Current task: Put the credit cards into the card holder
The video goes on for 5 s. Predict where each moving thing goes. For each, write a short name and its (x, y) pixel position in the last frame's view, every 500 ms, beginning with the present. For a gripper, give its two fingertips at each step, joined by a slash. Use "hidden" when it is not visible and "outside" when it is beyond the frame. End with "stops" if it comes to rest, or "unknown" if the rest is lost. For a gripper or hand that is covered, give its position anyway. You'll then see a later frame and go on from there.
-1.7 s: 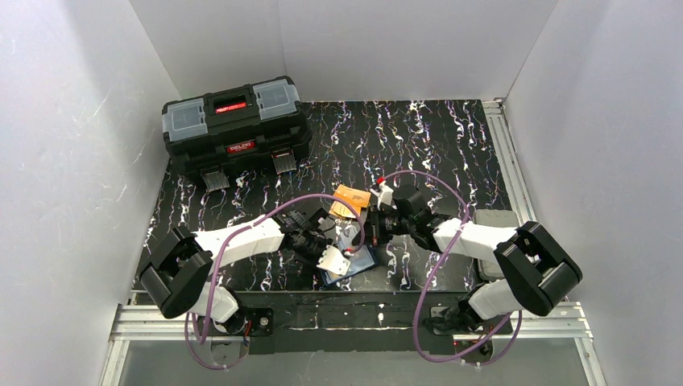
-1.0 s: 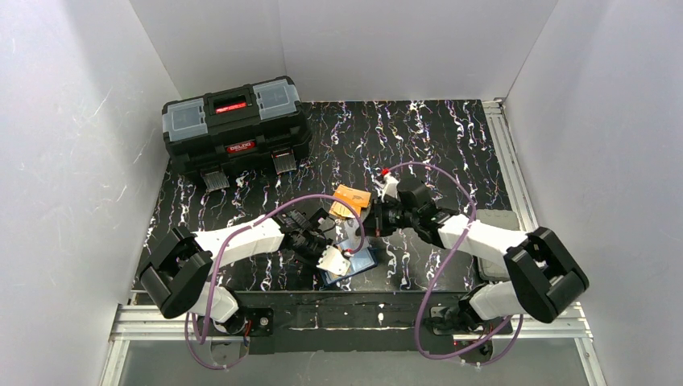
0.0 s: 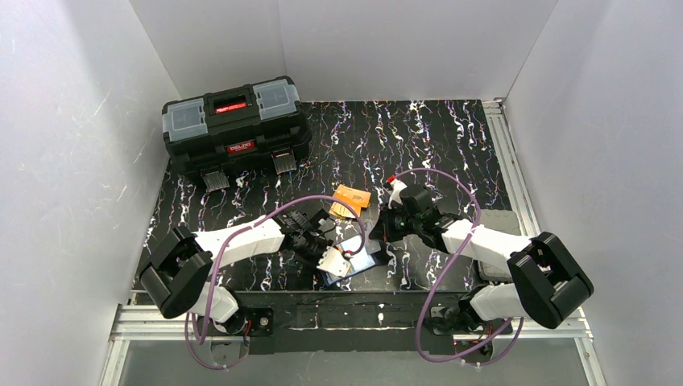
pale grey credit card: (372, 224) (370, 227) (368, 231) (373, 232) (375, 233) (372, 235) (371, 228) (367, 224) (363, 230) (360, 235) (356, 233)
right gripper: (371, 237)/(372, 230) (370, 239)/(371, 233) (368, 242)/(369, 235) (373, 239)/(374, 232) (374, 239)/(376, 233) (371, 244)/(373, 238) (369, 239)/(371, 233) (369, 237)/(369, 230) (366, 242)/(366, 235) (363, 246)/(363, 239) (359, 244)/(359, 238)

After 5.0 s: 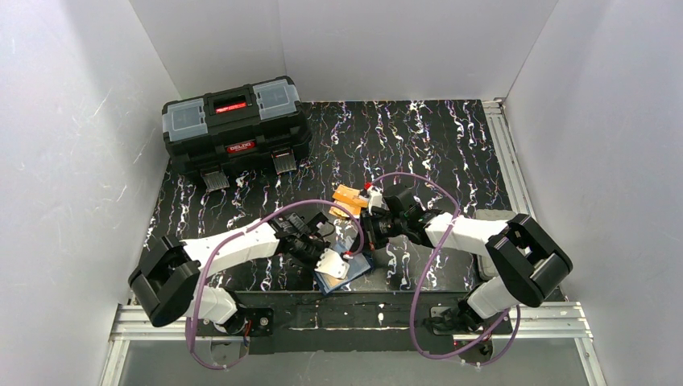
blue card holder: (345, 269) (344, 269) (342, 269) (341, 270) (344, 269) (350, 267) (355, 265) stops
pale grey credit card: (355, 232) (354, 234) (349, 239) (346, 242) (348, 243) (353, 246) (357, 248) (360, 249) stops

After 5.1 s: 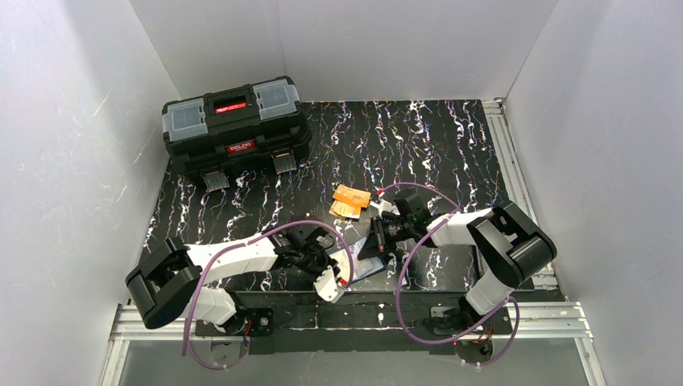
right gripper: (361, 257)/(360, 252) (358, 258)/(357, 253) (357, 258)/(356, 253) (356, 259)/(353, 254) (357, 261)/(349, 259) (357, 264)/(348, 262) (357, 267)/(348, 266) (360, 269)/(351, 268) (364, 269)/(354, 270) (366, 270)/(356, 272) (363, 273)/(352, 276)

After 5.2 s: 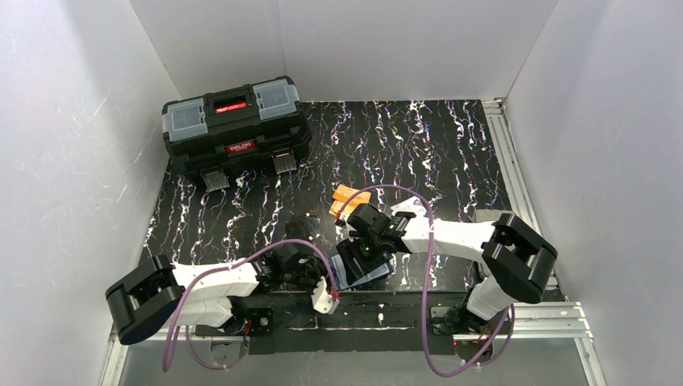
left gripper: (332, 285)/(333, 275) (330, 286)/(331, 276) (330, 286)/(331, 276) (329, 285)/(330, 275) (327, 281)/(329, 270) (322, 241)/(326, 231) (307, 255)/(310, 244) (322, 272)/(326, 261) (332, 282)/(337, 271) (334, 285)/(339, 275) (330, 290)/(335, 280)
right gripper: (362, 274)/(351, 277) (359, 269)/(349, 272) (356, 264)/(347, 267) (357, 258)/(347, 261) (365, 251)/(354, 255) (383, 254)/(376, 252) (385, 253)/(379, 249) (389, 252)/(382, 248) (389, 255)/(382, 250) (384, 259)/(378, 254) (381, 260)/(375, 255)

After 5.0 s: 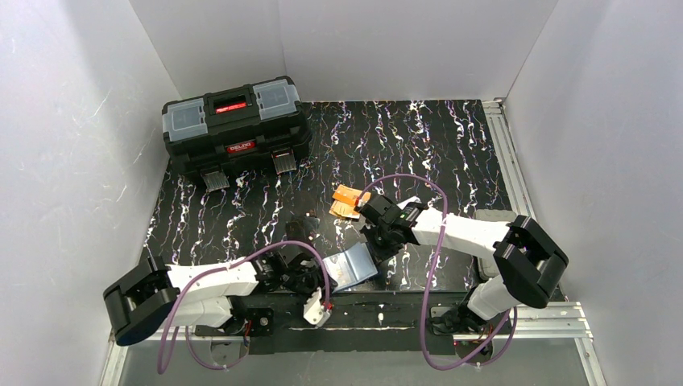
blue card holder: (349, 267) (353, 256) (354, 254) (355, 255) (357, 252) (356, 247) (351, 246) (348, 248) stops
left gripper: (330, 290)/(335, 280) (333, 282)/(333, 270) (344, 274)/(345, 262) (347, 270)/(349, 259) (352, 267)/(355, 257) (356, 263)/(359, 253) (348, 254)/(353, 245) (339, 248)/(345, 238) (344, 250)/(351, 240) stops
right gripper: (381, 260)/(375, 255) (382, 257)/(376, 253) (373, 263)/(366, 257) (380, 265)/(373, 259) (383, 260)/(376, 255) (378, 256)/(372, 250) (375, 255)/(368, 250) (375, 254)/(369, 249) (377, 253)/(371, 248) (379, 251)/(372, 246) (375, 247)/(369, 243)

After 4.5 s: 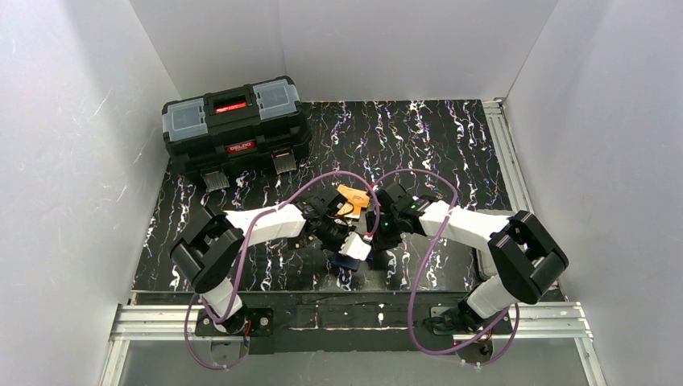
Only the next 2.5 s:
left gripper: (349, 252)/(355, 242) (348, 247)/(355, 238) (346, 243)/(354, 233) (337, 235)/(343, 226) (319, 224)/(324, 214) (306, 216)/(309, 206)
right gripper: (379, 252)/(372, 246) (375, 247)/(369, 243) (372, 243)/(366, 239) (366, 239)/(360, 237) (359, 234)/(352, 234) (353, 230)/(346, 232)

